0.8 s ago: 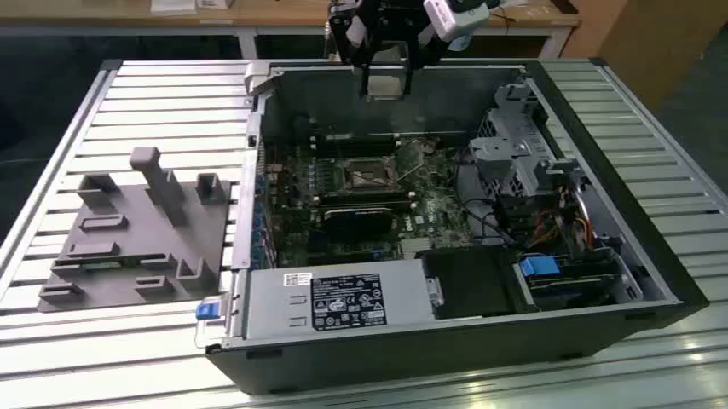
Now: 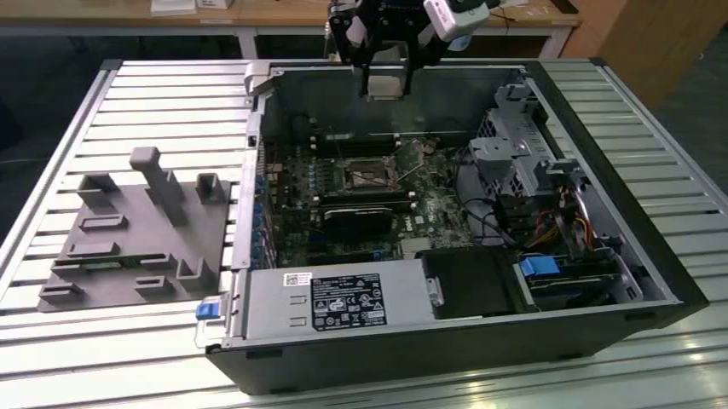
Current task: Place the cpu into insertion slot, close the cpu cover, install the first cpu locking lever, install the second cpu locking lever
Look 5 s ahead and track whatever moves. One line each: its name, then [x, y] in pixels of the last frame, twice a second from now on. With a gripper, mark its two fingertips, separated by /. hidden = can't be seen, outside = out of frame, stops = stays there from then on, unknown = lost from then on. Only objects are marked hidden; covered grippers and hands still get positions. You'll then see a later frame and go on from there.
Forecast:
silver square CPU: [384, 87] [384, 89] [384, 92] [384, 98] [383, 104] [383, 109] [382, 116] [382, 122] [382, 127] [381, 132] [381, 135]
gripper: [400, 102]/[367, 102] [400, 102]/[367, 102] [400, 106]/[367, 106] [399, 112]/[367, 112] [399, 117]/[367, 117] [398, 122]/[366, 122] [397, 127]/[366, 128] [396, 132]/[365, 133] [396, 137]/[365, 137] [396, 141]/[366, 140] [396, 144]/[366, 142]

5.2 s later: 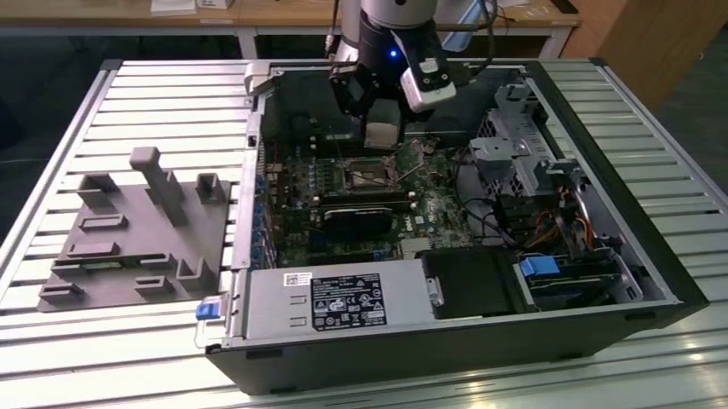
gripper: [396, 146]/[366, 143] [396, 149]/[367, 144] [397, 151]/[368, 144] [397, 153]/[369, 145] [397, 155]/[370, 145] [397, 157]/[371, 145] [397, 159]/[373, 146] [397, 162]/[374, 146] [396, 164]/[375, 147] stops

